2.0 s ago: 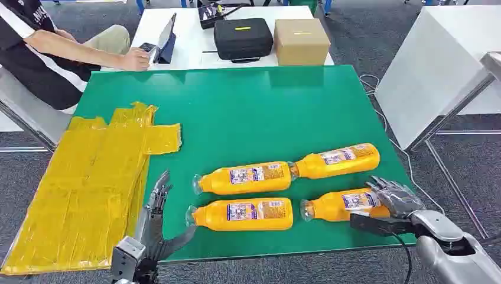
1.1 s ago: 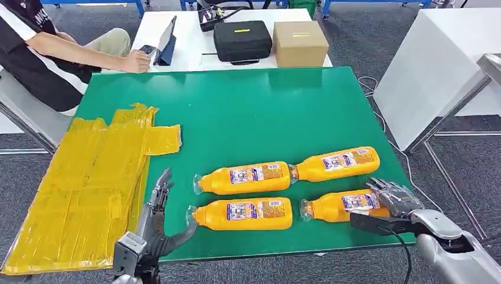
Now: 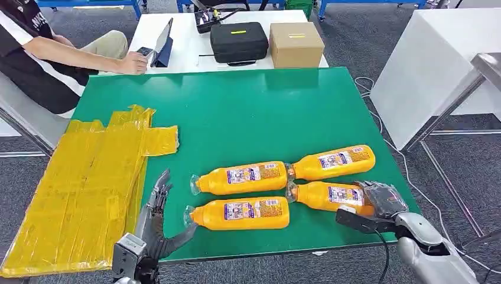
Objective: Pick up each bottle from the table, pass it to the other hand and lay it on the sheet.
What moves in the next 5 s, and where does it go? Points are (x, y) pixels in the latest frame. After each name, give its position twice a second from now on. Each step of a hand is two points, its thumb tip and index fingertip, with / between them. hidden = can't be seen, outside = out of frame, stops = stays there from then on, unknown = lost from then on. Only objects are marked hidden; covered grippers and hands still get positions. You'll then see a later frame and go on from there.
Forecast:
orange detergent bottle: (335, 198) (334, 197) (340, 186) (341, 168) (302, 168) (258, 170) (235, 174) (227, 177) (218, 179) (218, 178) (218, 183)
left robot hand: (196, 224)/(168, 169) (197, 225)/(169, 171) (195, 226)/(168, 174) (194, 224)/(168, 175) (208, 217)/(190, 161) (225, 204)/(209, 147) (236, 201)/(214, 146) (239, 199)/(220, 137) (243, 197)/(225, 129) (241, 195)/(228, 130) (241, 199)/(234, 158)
right robot hand: (357, 216)/(355, 183) (354, 215)/(354, 183) (352, 207)/(363, 178) (338, 194)/(362, 167) (288, 191)/(320, 166) (248, 195)/(279, 166) (231, 203)/(258, 169) (223, 209)/(249, 173) (215, 215)/(240, 177) (214, 215)/(240, 180) (214, 220)/(241, 184)
person's right hand: (142, 55)/(148, 60) (141, 54)/(147, 59) (142, 53)/(147, 58) (142, 51)/(148, 56) (142, 51)/(148, 56) (138, 48)/(149, 54) (133, 44)/(149, 50) (135, 46)/(149, 51) stops
person's left hand: (70, 42)/(74, 48) (69, 40)/(74, 48) (69, 39)/(74, 46) (71, 38)/(77, 46) (73, 41)/(79, 49) (75, 46)/(81, 57) (78, 50)/(83, 61) (77, 52)/(83, 62) (76, 54)/(84, 62) (75, 49)/(79, 60) (85, 42)/(81, 54)

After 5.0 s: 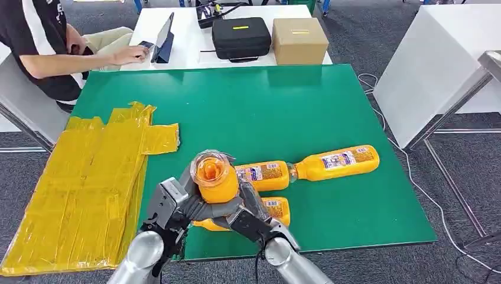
orange detergent bottle: (218, 183) (218, 185) (199, 194) (155, 212) (122, 223) (113, 227) (124, 219) (121, 211) (119, 206) (124, 200) (122, 204)
left robot hand: (241, 199)/(234, 158) (242, 201)/(234, 161) (222, 206)/(211, 167) (175, 218)/(162, 181) (145, 234)/(143, 193) (138, 241)/(142, 200) (151, 231)/(158, 193) (149, 222)/(155, 185) (147, 216)/(149, 178) (150, 214)/(149, 168) (148, 222)/(138, 176)
right robot hand: (214, 220)/(241, 184) (214, 222)/(242, 185) (229, 221)/(254, 179) (264, 222)/(288, 168) (294, 231)/(324, 181) (303, 236)/(334, 187) (291, 238)/(316, 187) (284, 240)/(308, 188) (277, 240)/(298, 187) (276, 237)/(297, 185) (260, 237)/(277, 186)
person's right hand: (139, 46)/(149, 49) (135, 41)/(147, 44) (139, 37)/(148, 39) (141, 32)/(150, 34) (142, 31)/(151, 34) (144, 30)/(153, 34) (142, 26)/(154, 32) (137, 21)/(152, 27) (134, 22)/(149, 26) (133, 25)/(149, 30) (132, 27)/(149, 31)
person's left hand: (85, 42)/(81, 54) (78, 46)/(75, 59) (77, 48)/(75, 59) (89, 43)/(90, 53) (117, 30)/(125, 37) (136, 22)/(147, 28) (138, 19)/(150, 24) (135, 14)/(147, 18) (134, 13)/(144, 17) (140, 15)/(151, 19) (140, 16)/(150, 21)

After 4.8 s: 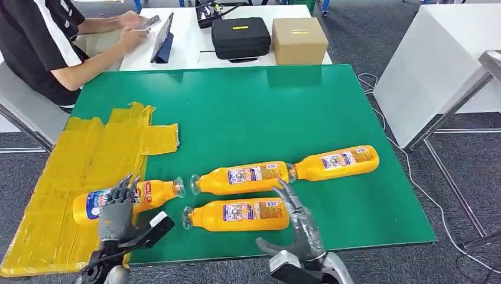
orange detergent bottle: (125, 200) (116, 211) (108, 221) (104, 226) (103, 226) (103, 226) (103, 225) (104, 224) (104, 224) (107, 209) (110, 193)
orange detergent bottle: (336, 163) (337, 163) (338, 163) (338, 163) (338, 163) (338, 163) (338, 163) (338, 163) (338, 164) (337, 169) (337, 174)
left robot hand: (144, 224)/(139, 177) (153, 219)/(136, 175) (162, 214)/(133, 173) (171, 211)/(138, 167) (173, 213)/(139, 166) (167, 220)/(131, 171) (146, 226)/(108, 173) (140, 231)/(106, 173) (136, 231)/(102, 175) (151, 231)/(122, 174) (167, 231)/(142, 173)
right robot hand: (257, 239)/(273, 187) (265, 234)/(283, 183) (274, 229)/(293, 178) (286, 225)/(305, 175) (296, 218)/(307, 171) (307, 201)/(304, 158) (341, 169)/(328, 131) (355, 179)/(348, 139) (357, 178)/(351, 141) (356, 183)/(352, 150) (355, 187)/(353, 159)
person's right hand: (132, 27)/(149, 31) (133, 27)/(150, 31) (135, 27)/(151, 31) (135, 27)/(151, 31) (135, 26)/(151, 31) (136, 26)/(151, 31) (137, 25)/(152, 31) (138, 25)/(152, 31) (128, 62)/(137, 72) (107, 114)/(106, 127) (86, 166)/(76, 182)
person's left hand: (139, 16)/(149, 20) (141, 17)/(151, 21) (143, 18)/(154, 22) (144, 18)/(155, 22) (143, 18)/(153, 22) (143, 17)/(152, 21) (144, 16)/(153, 20) (144, 16)/(154, 21) (140, 11)/(155, 24) (140, 15)/(155, 27) (140, 19)/(155, 30)

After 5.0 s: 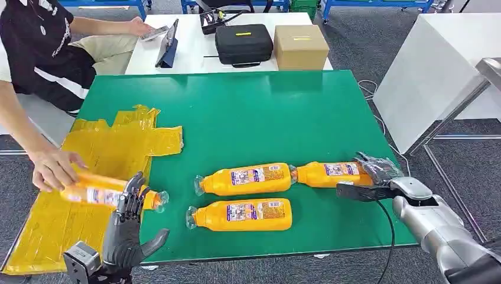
orange detergent bottle: (110, 193) (122, 141) (142, 58) (168, 60) stops
orange detergent bottle: (337, 174) (335, 173) (334, 170) (353, 164) (330, 167) (297, 172) (236, 189) (216, 198) (208, 202) (209, 200) (212, 197)
left robot hand: (167, 231)/(142, 173) (171, 228)/(145, 171) (171, 225)/(146, 169) (169, 220)/(142, 167) (180, 227)/(156, 172) (195, 234)/(174, 175) (220, 239)/(200, 178) (228, 227)/(209, 158) (228, 219)/(214, 146) (230, 217)/(218, 146) (232, 215)/(224, 160)
right robot hand: (355, 187)/(353, 159) (355, 187)/(353, 160) (352, 187)/(357, 159) (358, 194)/(382, 163) (325, 196)/(354, 168) (287, 202)/(317, 174) (237, 219)/(256, 180) (218, 232)/(238, 192) (209, 237)/(231, 197) (210, 235)/(232, 195) (215, 232)/(235, 191)
person's right hand: (86, 166)/(76, 182) (106, 126)/(103, 149) (139, 69)/(162, 83) (160, 73)/(179, 82) outside outside outside outside outside outside outside
person's left hand: (140, 19)/(155, 30) (139, 18)/(154, 31) (147, 16)/(162, 30) (149, 7)/(157, 19) (148, 9)/(157, 18) stops

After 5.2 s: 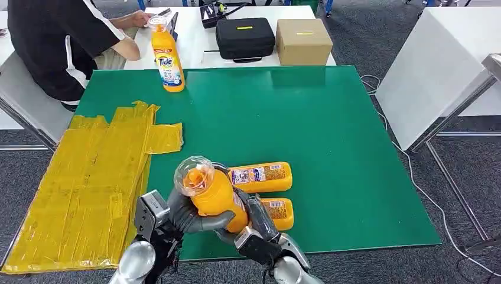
orange detergent bottle: (214, 195) (206, 189) (136, 162) (114, 157) (113, 160) (124, 161) (134, 162) (137, 165) (135, 170) stops
left robot hand: (233, 213)/(227, 169) (225, 204)/(218, 163) (161, 175)/(133, 145) (139, 173)/(130, 133) (140, 176)/(144, 138) (144, 180)/(149, 145) (149, 185)/(153, 152) (164, 195)/(154, 155) (186, 209)/(153, 155) (210, 224)/(182, 164) (227, 230)/(204, 166)
right robot hand: (217, 231)/(236, 190) (227, 231)/(238, 178) (252, 227)/(275, 173) (260, 222)/(287, 169) (259, 218)/(284, 165) (257, 217)/(281, 164) (255, 215)/(278, 162) (257, 212)/(278, 162) (262, 209)/(280, 162) (277, 197)/(278, 151) (282, 193)/(276, 149)

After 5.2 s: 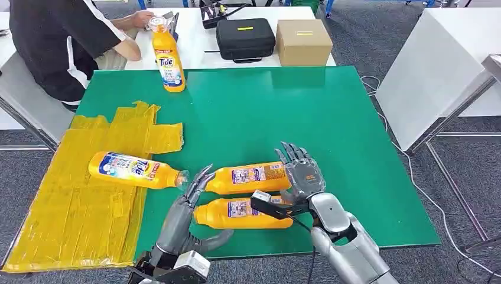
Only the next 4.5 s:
orange detergent bottle: (135, 170) (135, 170) (135, 170) (135, 170) (135, 170) (135, 170) (135, 170) (135, 170) (135, 170) (98, 120)
orange detergent bottle: (246, 179) (246, 179) (245, 178) (245, 178) (246, 175) (248, 172) (251, 168) (258, 150) (261, 143) (236, 152)
left robot hand: (232, 231)/(211, 165) (235, 229)/(216, 164) (238, 228)/(220, 163) (241, 226)/(225, 162) (243, 225)/(228, 161) (242, 226)/(227, 162) (240, 226)/(225, 163) (232, 220)/(216, 159) (230, 209)/(215, 149) (237, 189)/(224, 132)
right robot hand: (281, 194)/(276, 150) (273, 195)/(270, 152) (264, 196)/(264, 155) (256, 197)/(258, 158) (257, 194)/(262, 158) (260, 192)/(267, 158) (264, 191)/(273, 158) (265, 180)/(284, 150) (258, 176)/(283, 146) (237, 188)/(257, 151)
person's right hand: outside outside outside outside outside outside (135, 26)/(146, 25) (113, 24)/(123, 27) (112, 98)/(104, 113) (87, 102)/(83, 127)
person's left hand: (148, 11)/(157, 19) (147, 11)/(156, 19) (146, 12)/(156, 19) (146, 12)/(156, 20) (148, 15)/(156, 22) (141, 20)/(149, 27) (133, 25)/(140, 33) (128, 27)/(135, 35) outside (35, 5)/(22, 6)

